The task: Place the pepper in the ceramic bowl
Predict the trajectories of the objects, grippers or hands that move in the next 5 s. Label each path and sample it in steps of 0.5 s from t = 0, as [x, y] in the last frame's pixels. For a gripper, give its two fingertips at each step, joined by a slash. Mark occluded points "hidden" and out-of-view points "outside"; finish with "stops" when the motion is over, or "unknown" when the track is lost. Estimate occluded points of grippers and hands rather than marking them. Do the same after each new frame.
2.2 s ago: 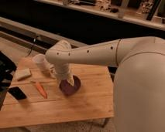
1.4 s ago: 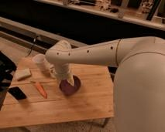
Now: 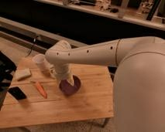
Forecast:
robot's right gripper: [57, 88]/[73, 86] [49, 88]/[65, 83] [39, 88]/[55, 81] [35, 88]/[50, 79] [35, 89]/[49, 80] [33, 91]/[46, 81] [32, 92]/[45, 82] [34, 93]/[47, 84] [35, 96]/[47, 86] [33, 99]/[44, 89] [37, 94]/[39, 92]

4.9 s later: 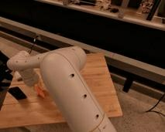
orange carrot-shaped pepper: [39, 90] [40, 87] [46, 80] [49, 79] [53, 80] [58, 82] [63, 84] [68, 86] [69, 89] stops
robot's right gripper: [37, 95]/[40, 92] [39, 90]/[40, 90] [46, 82]/[47, 81] [49, 80]/[50, 79] [52, 81]/[54, 80] [57, 81]/[58, 81] [62, 83]/[63, 83] [67, 86]/[68, 85] [69, 89]/[70, 89] [67, 91]/[72, 88] [61, 93]/[77, 86]

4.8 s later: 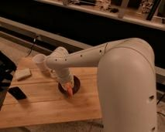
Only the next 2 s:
robot's right gripper: [64, 92]/[75, 87] [61, 93]/[78, 85] [61, 93]/[78, 85] [62, 87]/[79, 80] [66, 84]/[85, 79]

